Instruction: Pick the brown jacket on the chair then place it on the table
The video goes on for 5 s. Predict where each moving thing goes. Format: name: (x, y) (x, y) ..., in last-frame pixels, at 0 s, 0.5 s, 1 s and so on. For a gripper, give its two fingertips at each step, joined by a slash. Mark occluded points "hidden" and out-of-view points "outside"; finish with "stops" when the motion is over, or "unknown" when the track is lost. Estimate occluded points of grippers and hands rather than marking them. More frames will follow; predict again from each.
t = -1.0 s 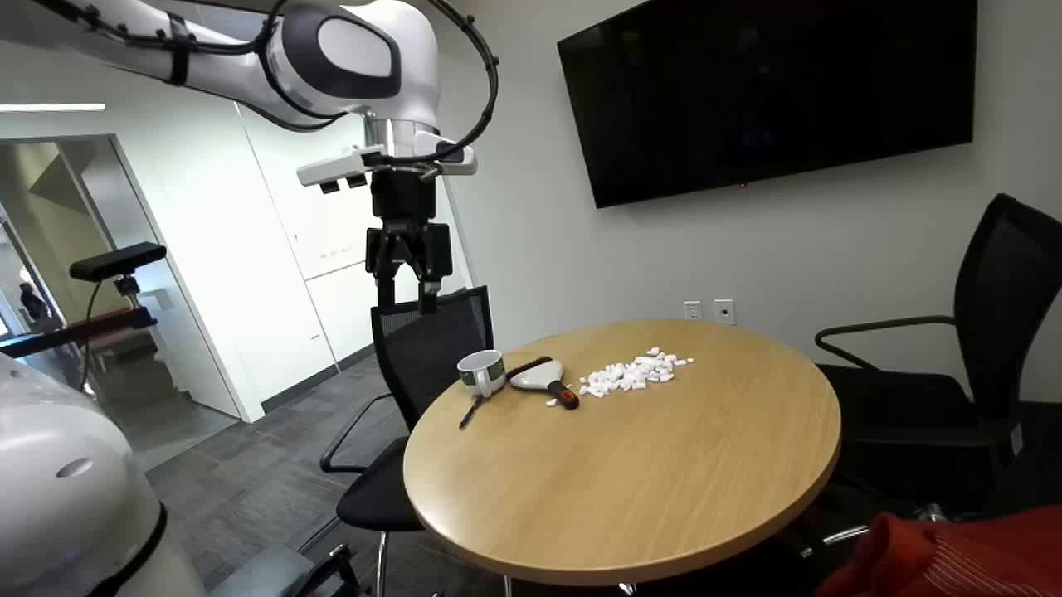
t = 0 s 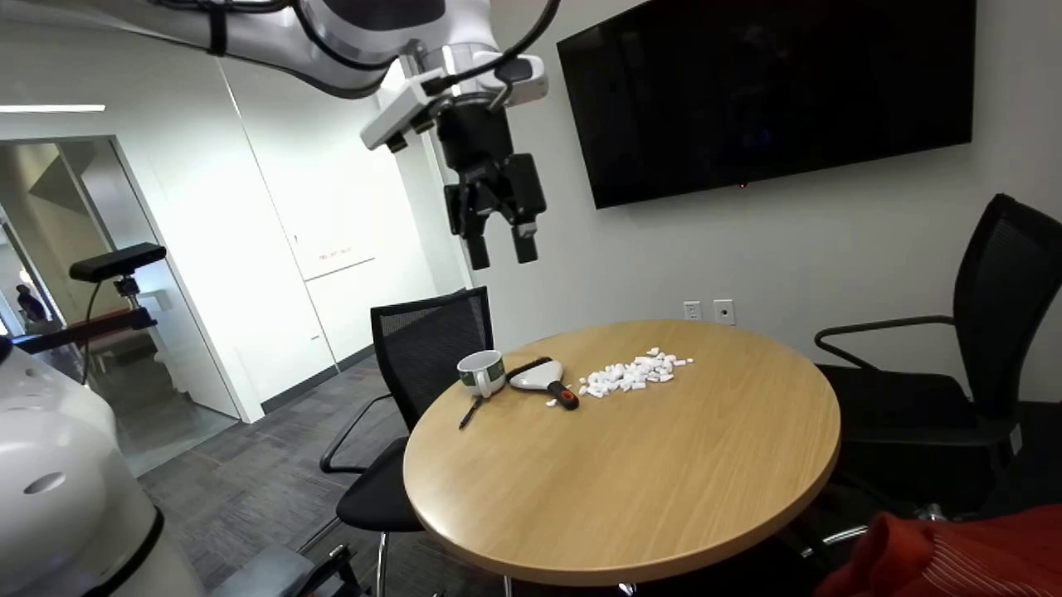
red-brown jacket: (953, 559) (953, 559) (953, 559) (953, 559) (953, 559) (953, 559) (953, 559) (953, 559) (950, 559) (943, 556) (904, 531)
gripper: (530, 262)/(485, 268) (709, 294)/(634, 302) (709, 296)/(635, 304) (805, 372)/(695, 375) (937, 443)/(786, 446) (938, 455)/(787, 457) (1026, 542)/(849, 529) (1047, 569)/(877, 555) outside/(946, 576) (1044, 585)/(1006, 581) (934, 518)/(914, 518)

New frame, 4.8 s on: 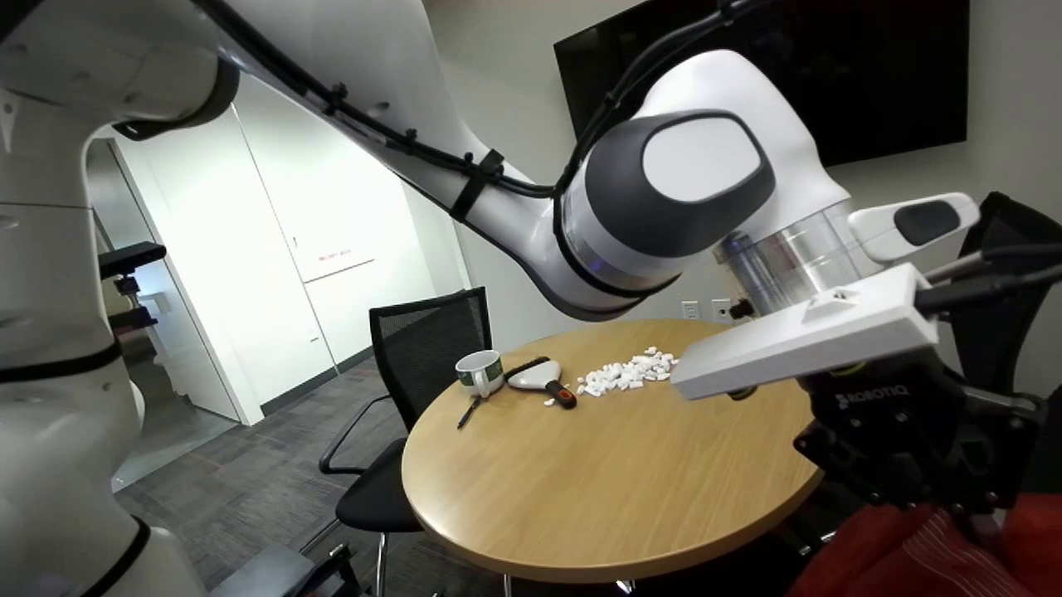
red-brown jacket: (939, 552) (851, 500) (761, 441) (734, 434) (686, 433) (489, 356) (494, 364) (536, 410) (556, 444) (562, 457) (565, 465)
gripper: (1005, 571)/(981, 568) (828, 415)/(810, 418) (654, 241)/(642, 247) (621, 225)/(609, 231) (534, 200)/(524, 203) (434, 130)/(425, 132) (437, 133)/(429, 135) (491, 198)/(484, 200) (515, 261)/(508, 263) (547, 325)/(540, 327) (567, 365)/(544, 371)

